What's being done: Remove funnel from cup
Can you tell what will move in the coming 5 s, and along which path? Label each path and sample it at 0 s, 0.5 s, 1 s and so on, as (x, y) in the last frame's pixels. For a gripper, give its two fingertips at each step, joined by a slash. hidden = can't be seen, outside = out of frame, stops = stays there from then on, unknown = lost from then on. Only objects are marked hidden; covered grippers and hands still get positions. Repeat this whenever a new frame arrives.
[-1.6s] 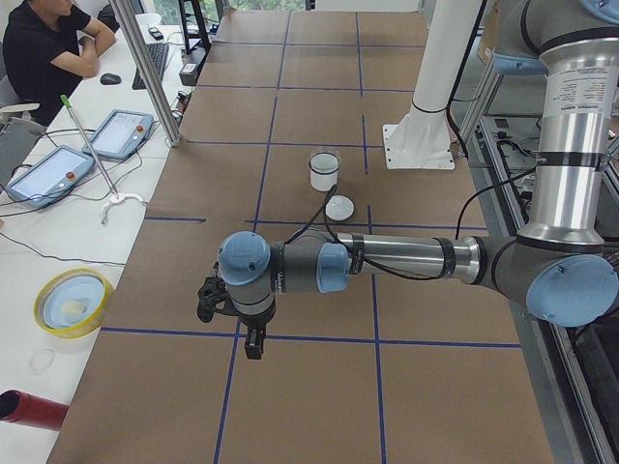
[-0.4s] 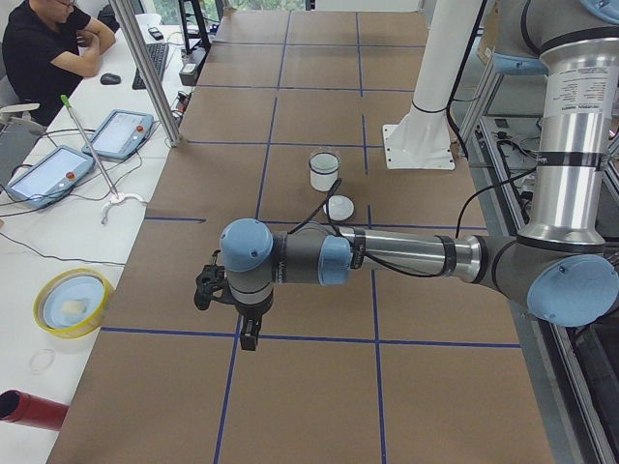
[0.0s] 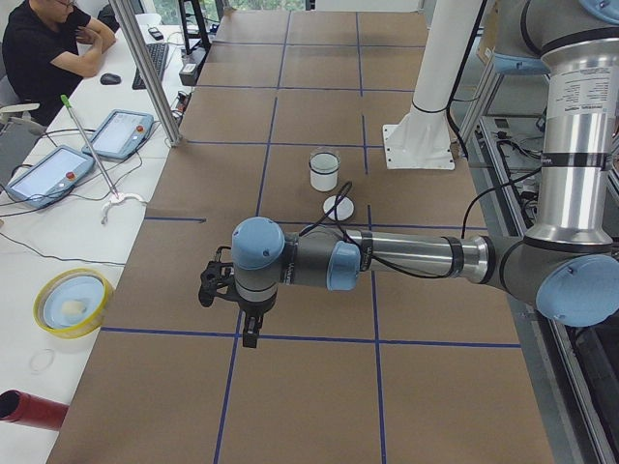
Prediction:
robot's left gripper: (252, 338)/(260, 301) (256, 283)/(255, 251) (283, 219)/(276, 193) (308, 174)/(296, 155) (325, 156)/(312, 142) (328, 156)/(316, 144) (325, 155)/(317, 146) (321, 156)/(315, 148) (320, 156)/(315, 148) stops

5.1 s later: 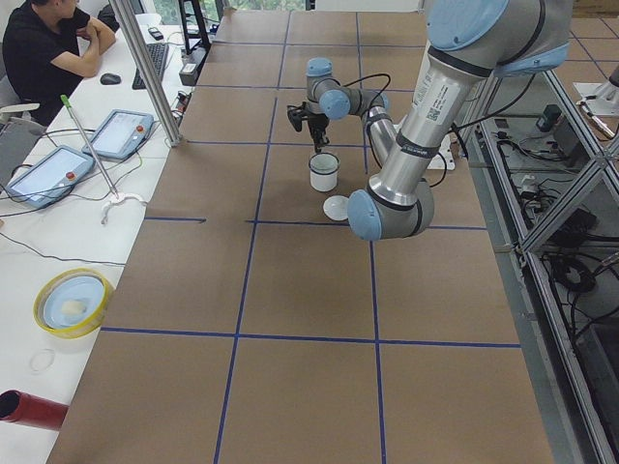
clear glass funnel: (323, 160) (320, 149) (305, 137) (277, 136) (253, 153) (231, 170) (233, 174) (234, 178) stops
robot's left gripper: (319, 153)/(318, 152) (316, 142)/(316, 142) (297, 125)/(297, 124) (269, 123)/(268, 122) (236, 142)/(236, 141) (224, 158)/(223, 157) (225, 166)/(224, 165) (228, 169)/(228, 167) (237, 176)/(226, 157) (253, 177)/(242, 156) (283, 186)/(273, 166)

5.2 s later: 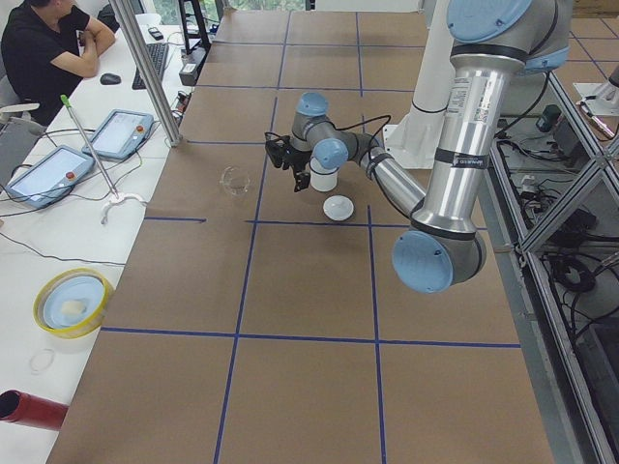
round white lid: (339, 208) (339, 208) (339, 208) (339, 208) (339, 208) (338, 208) (338, 206) (338, 203) (338, 191) (337, 176) (331, 160)
robot's left gripper: (299, 192)/(289, 172) (339, 202)/(324, 185) (347, 205)/(332, 190) (343, 210)/(329, 195) (341, 209)/(330, 196) (344, 208)/(332, 196) (345, 206)/(336, 196) (343, 201)/(338, 195) (345, 190)/(339, 184) (343, 170)/(337, 165) (337, 155)/(331, 150)

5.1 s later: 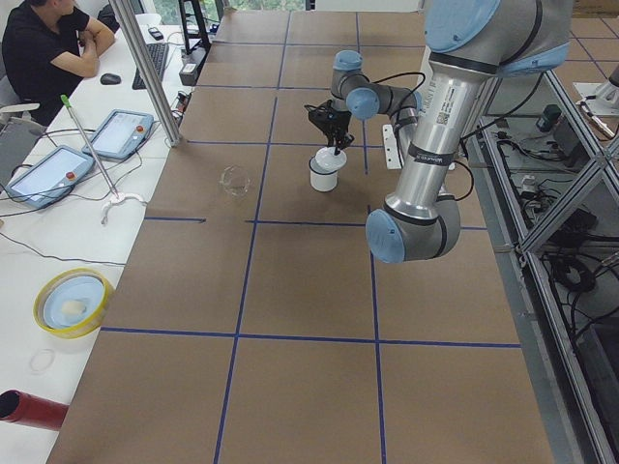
robot's left gripper: (336, 155)/(330, 149) (333, 155)/(328, 149) (332, 155)/(326, 150) (332, 156)/(326, 150) (331, 157)/(326, 152) (331, 156)/(325, 151) (331, 157)/(325, 152) (330, 157)/(325, 152) (332, 159)/(323, 150) (326, 158)/(314, 143) (294, 175)/(288, 156)

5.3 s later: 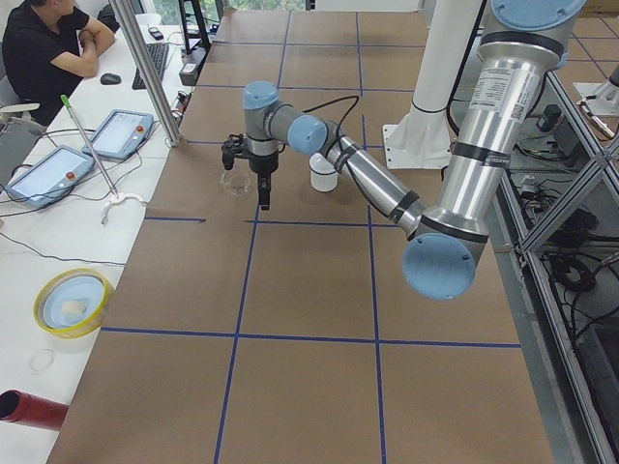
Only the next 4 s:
robot's left gripper: (266, 210)/(266, 189) (226, 289)/(236, 260) (225, 339)/(237, 305) (231, 335)/(242, 300) (247, 344)/(256, 308) (259, 344)/(266, 308) stops

